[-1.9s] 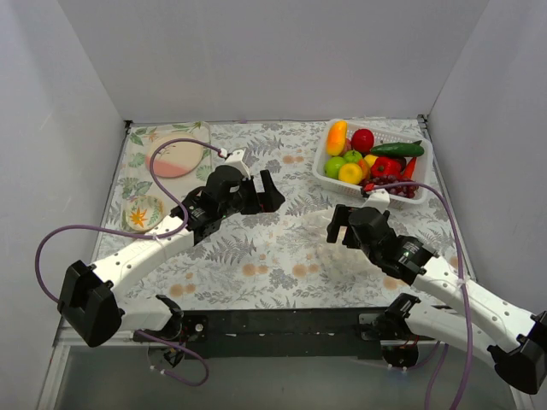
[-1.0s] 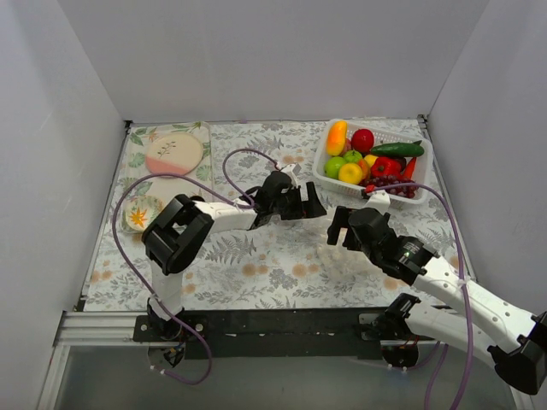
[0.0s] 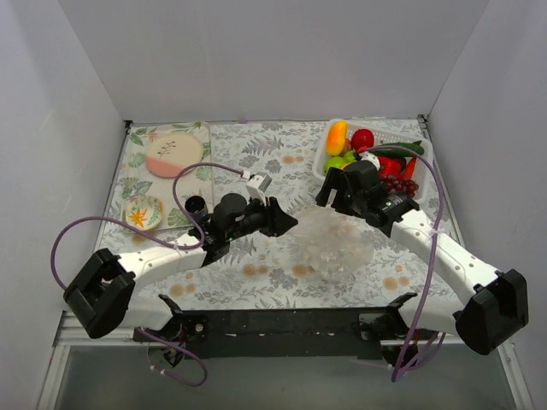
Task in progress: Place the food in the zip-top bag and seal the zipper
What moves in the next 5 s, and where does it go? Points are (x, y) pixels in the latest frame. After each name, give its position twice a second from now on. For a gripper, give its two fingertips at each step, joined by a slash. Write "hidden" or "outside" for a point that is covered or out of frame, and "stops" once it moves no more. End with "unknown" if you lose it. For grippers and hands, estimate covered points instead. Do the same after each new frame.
clear zip-top bag: (332, 243) (328, 252) (324, 261) (323, 266) (324, 268) (324, 263) (325, 252) (308, 220) (281, 189) (273, 186) (274, 186)
robot's left gripper: (292, 218)/(298, 221) (276, 237)/(290, 243) (268, 223)/(278, 221) (284, 237)/(293, 234) (295, 243)/(302, 242) (305, 248)/(308, 247) (301, 231)/(302, 230) (287, 210)/(289, 210) (262, 174)/(264, 174) (263, 179)/(265, 179) (264, 180)/(265, 180)
robot's right gripper: (317, 198)/(342, 205) (309, 212)/(331, 220) (315, 240)/(337, 244) (312, 242)/(332, 244) (312, 238)/(332, 240) (311, 238)/(332, 240) (304, 216)/(324, 218) (297, 197)/(304, 198) (298, 184)/(304, 184) (276, 185)/(285, 185) (278, 186)/(290, 187)

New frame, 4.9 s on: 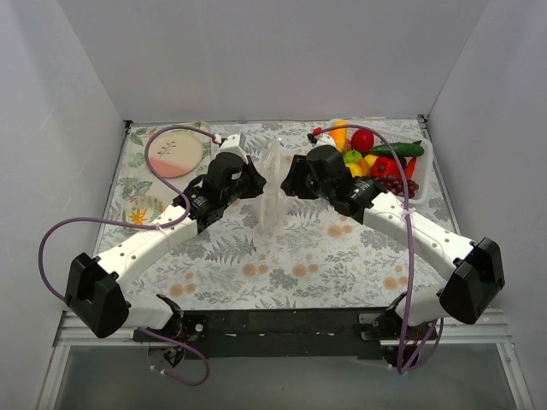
round yellow fruit: (350, 174) (350, 174) (350, 174) (350, 174) (350, 174) (350, 174) (350, 174) (350, 174) (342, 175) (321, 176) (300, 178)
robot's left gripper: (263, 180)/(265, 180) (263, 182)/(264, 182) (261, 183)/(263, 183) (261, 183)/(263, 183) (250, 178)/(252, 177) (241, 171)/(243, 171) (256, 179)/(258, 179) (265, 177)/(266, 177) (266, 175)/(267, 175) (266, 174)/(267, 174) (270, 169)/(272, 169)
robot's right gripper: (281, 186)/(293, 186) (267, 187)/(280, 187) (269, 185)/(282, 185) (270, 181)/(283, 181) (278, 179)/(278, 179) (294, 195)/(295, 195) (295, 177)/(317, 174) (343, 175)/(368, 178) (344, 177)/(359, 179) (333, 160)/(348, 161) (287, 177)/(302, 175)

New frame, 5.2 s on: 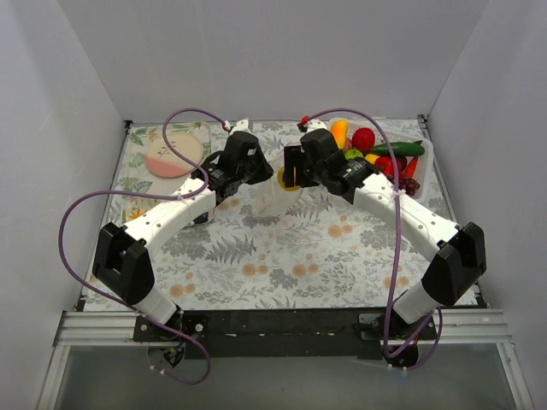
round yellow fruit: (290, 179) (267, 192) stops
orange-yellow mango: (337, 138) hidden (337, 138) (336, 138) (342, 132) (318, 141) (284, 155) (282, 161) (271, 177) stops
robot's right gripper: (283, 177)/(305, 175) (316, 142)/(342, 142) (332, 142)/(354, 144) (330, 132)/(348, 134) (332, 135)/(348, 137) (330, 128)/(348, 131) (278, 156)/(295, 154) (277, 157)/(297, 155) (285, 145)/(311, 143) (366, 136)/(392, 142) (362, 147)/(385, 151)

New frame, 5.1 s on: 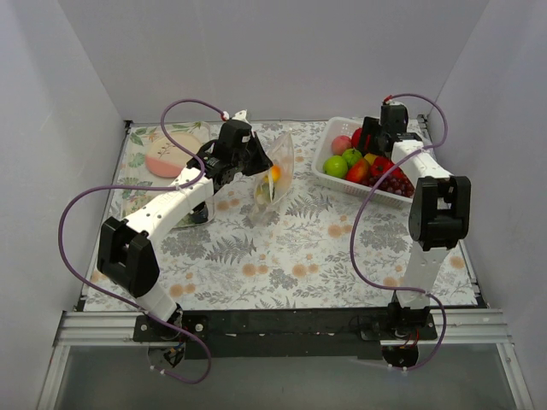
red apple: (362, 140) (362, 140) (362, 141) (362, 142) (362, 143) (363, 133) (344, 129) (307, 137) (292, 153) (273, 177) (256, 200)
robot's right gripper: (362, 146)/(385, 150) (362, 128)/(385, 133) (354, 132)/(376, 137) (352, 136)/(374, 139) (353, 137)/(373, 139) (356, 124)/(377, 128) (341, 122)/(363, 126) (295, 131)/(317, 132) (277, 153)/(298, 152) (274, 154)/(299, 153) (328, 127)/(356, 131)

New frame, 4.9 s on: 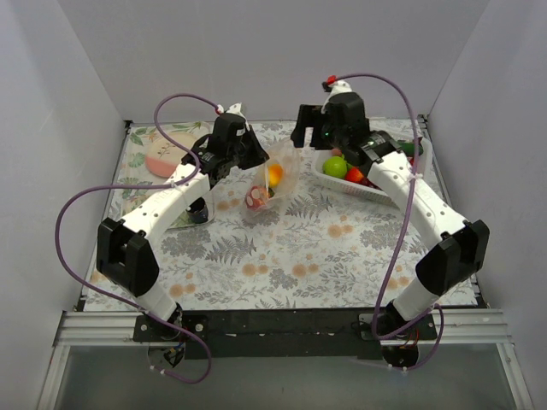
red apple: (256, 198) (256, 205) (256, 209) (256, 210) (256, 210) (256, 210) (257, 210) (256, 210) (252, 209) stops
green cucumber: (397, 149) (397, 149) (397, 149) (396, 149) (396, 147) (390, 138) (341, 130) (295, 143) (277, 171) (275, 179) (275, 180)
robot's right gripper: (294, 136)/(321, 136) (379, 143)/(405, 153) (387, 151)/(410, 163) (394, 139)/(409, 157) (396, 143)/(401, 150) (388, 132)/(394, 140) (331, 128)/(340, 133) (279, 141)/(291, 139) (265, 157)/(289, 151) (326, 117)/(353, 119) (332, 153)/(353, 156)

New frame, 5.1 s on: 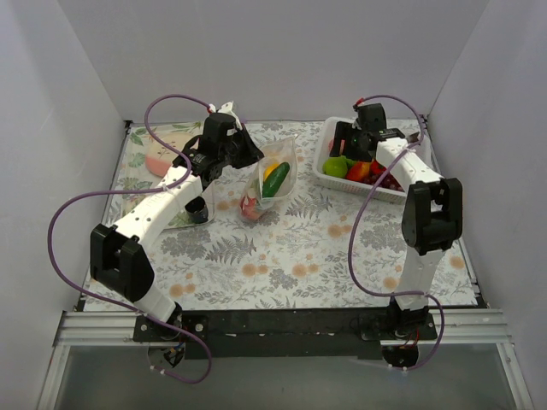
green apple: (335, 167) (335, 167) (336, 167) (339, 157) (342, 143) (284, 144) (279, 150) (278, 185) (279, 175) stops
robot's right gripper: (331, 155)/(352, 158) (326, 167)/(347, 170) (328, 166)/(347, 169) (334, 151)/(355, 154) (336, 140)/(359, 143) (276, 145)/(299, 141) (272, 152)/(297, 148) (285, 146)/(313, 142) (349, 165)/(372, 168) (350, 168)/(370, 172) (352, 170)/(368, 173)

